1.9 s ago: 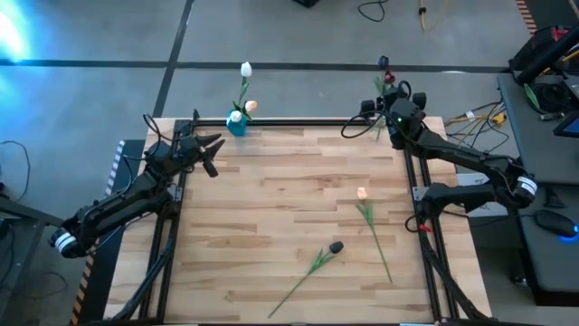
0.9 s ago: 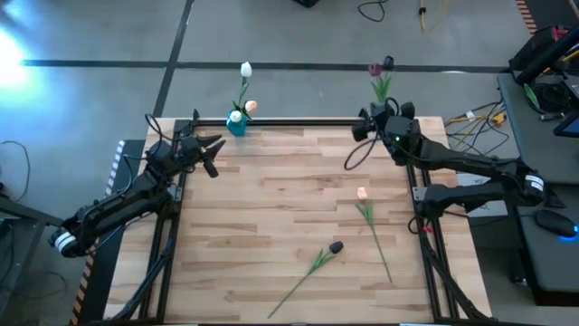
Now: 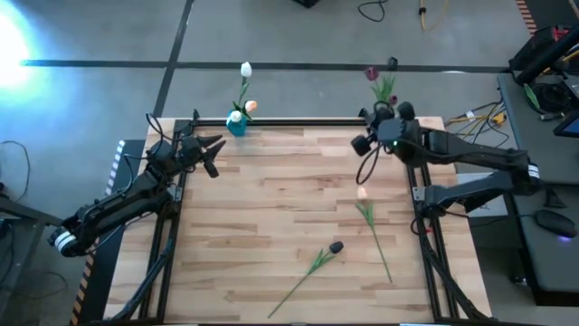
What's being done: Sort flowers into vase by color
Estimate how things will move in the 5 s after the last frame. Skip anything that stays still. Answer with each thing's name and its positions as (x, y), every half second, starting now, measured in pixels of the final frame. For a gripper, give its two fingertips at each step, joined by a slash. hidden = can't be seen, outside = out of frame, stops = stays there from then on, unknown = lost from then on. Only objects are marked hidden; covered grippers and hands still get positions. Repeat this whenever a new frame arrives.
peach tulip: (373, 230) (373, 230) (373, 230) (373, 230) (368, 222) (357, 207) (320, 179) (281, 171) (263, 164) stops
robot's left gripper: (223, 137)/(226, 141) (223, 138)/(226, 142) (224, 138)/(226, 142) (225, 139)/(227, 143) (227, 141)/(229, 145) (230, 147)/(231, 151) (230, 150)/(230, 154) (235, 159)/(235, 164) (252, 160)/(250, 169) (265, 160)/(263, 169) (266, 161)/(265, 166)
robot's right gripper: (365, 116)/(366, 116) (359, 148)/(365, 141) (366, 205)/(372, 201) (364, 215)/(371, 212) (362, 216)/(364, 215) (348, 194)/(348, 194) (314, 173)/(314, 173) (277, 163)/(277, 163) (256, 159)/(256, 158) stops

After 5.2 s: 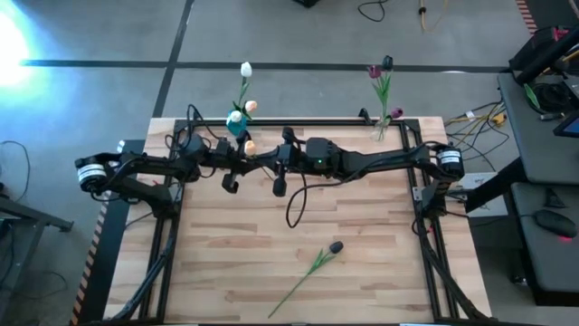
peach tulip: (260, 162) (257, 158) (250, 148) (224, 117) (214, 97) (221, 95) (228, 94) (233, 96) (236, 101) stops
robot's left gripper: (265, 163)/(265, 164) (267, 163)/(267, 163) (256, 148)/(256, 148) (229, 116)/(229, 116) (218, 92)/(218, 92) (225, 82)/(225, 82) (231, 84)/(231, 84) (236, 88)/(237, 90) (233, 88)/(237, 94) (224, 104)/(227, 110) (226, 137)/(227, 142)
robot's right gripper: (256, 157)/(256, 156) (256, 157)/(258, 149) (266, 155)/(269, 145) (271, 154)/(271, 154) (271, 155)/(271, 155) (271, 156)/(271, 156) (271, 156)/(271, 156) (271, 156)/(271, 156) (271, 157)/(271, 156) (272, 158)/(272, 157) (275, 170)/(275, 170)

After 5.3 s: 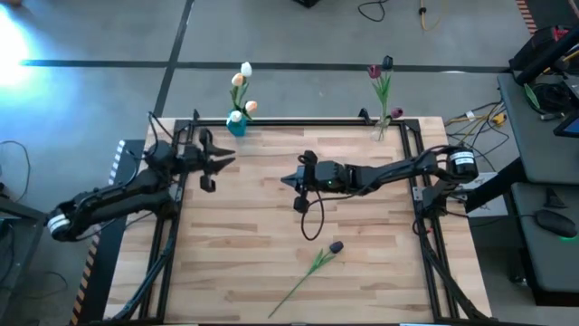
black tulip: (309, 273) (309, 273) (309, 273) (309, 273) (310, 274) (313, 276) (315, 279) (317, 280) (313, 269) (302, 245) (284, 209)
robot's left gripper: (235, 153)/(235, 157) (248, 176)/(248, 181) (254, 200)/(254, 204) (266, 221)/(266, 225) (295, 238)/(295, 242) (311, 253)/(313, 262) (319, 263)/(320, 274) (321, 270)/(322, 281) (321, 267)/(321, 270) (302, 246)/(302, 246) (283, 209)/(283, 209)
robot's right gripper: (281, 179)/(281, 179) (285, 189)/(285, 189) (286, 207)/(286, 207) (291, 223)/(291, 223) (317, 219)/(317, 219) (329, 217)/(329, 217) (329, 219)/(329, 218) (330, 219)/(330, 218) (330, 217)/(330, 217) (330, 213)/(330, 213) (332, 203)/(332, 203)

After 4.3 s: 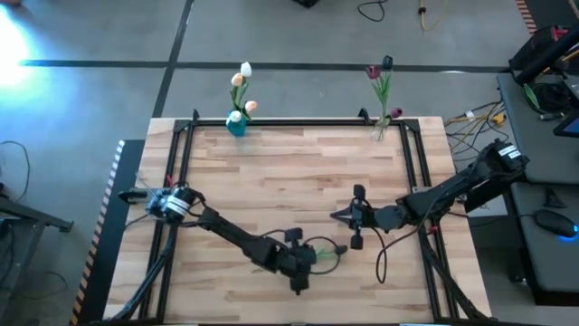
peach tulip: (237, 103) (237, 103) (237, 103) (237, 103) (237, 103) (237, 103) (236, 97) (236, 91) stops
black tulip: (309, 260) (291, 224) (279, 193) (287, 185) (296, 177) (305, 169) (356, 120) (392, 80) (400, 67) (398, 71) (397, 76)
robot's left gripper: (312, 256)/(312, 257) (292, 227)/(292, 227) (280, 195)/(280, 195) (296, 184)/(296, 184) (296, 179)/(296, 179) (294, 170)/(293, 172) (287, 163)/(286, 168) stops
robot's right gripper: (330, 217)/(330, 216) (331, 209)/(331, 209) (319, 199)/(319, 198) (301, 190)/(304, 180) (298, 177)/(302, 169) (299, 166)/(299, 166) (358, 112)/(358, 111) (393, 67)/(393, 67) (402, 54)/(402, 54) (404, 59)/(404, 59) (400, 65)/(401, 65)

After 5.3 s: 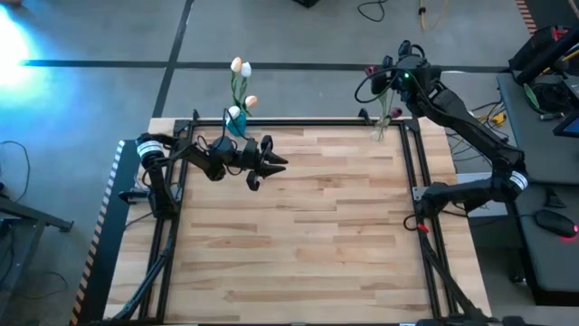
black tulip: (394, 80) (391, 85) (387, 91) stops
robot's right gripper: (397, 68)/(397, 68) (392, 75)/(393, 75) (390, 83)/(391, 83) (392, 83)/(392, 83) (386, 86)/(394, 84) (388, 84)/(394, 82) (386, 100)/(386, 100) (402, 120)/(402, 120) (386, 116)/(386, 116) (360, 120)/(360, 119) (326, 150)/(326, 149)

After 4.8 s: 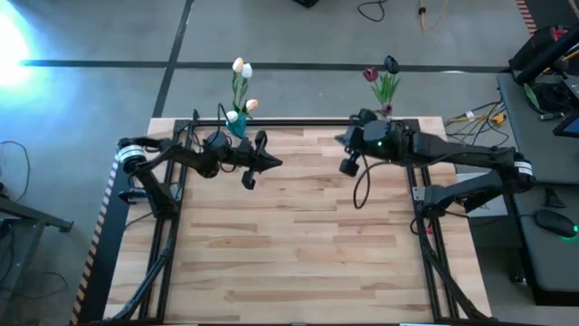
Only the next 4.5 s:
robot's left gripper: (282, 163)/(282, 163) (273, 164)/(273, 164) (258, 172)/(258, 172) (245, 174)/(245, 174) (238, 171)/(238, 171) (227, 170)/(227, 170) (227, 171)/(227, 171) stops
robot's right gripper: (337, 137)/(337, 137) (321, 162)/(321, 162) (330, 176)/(330, 176) (350, 178)/(350, 178) (358, 179)/(358, 178) (361, 178)/(361, 178) (365, 171)/(365, 171) stops

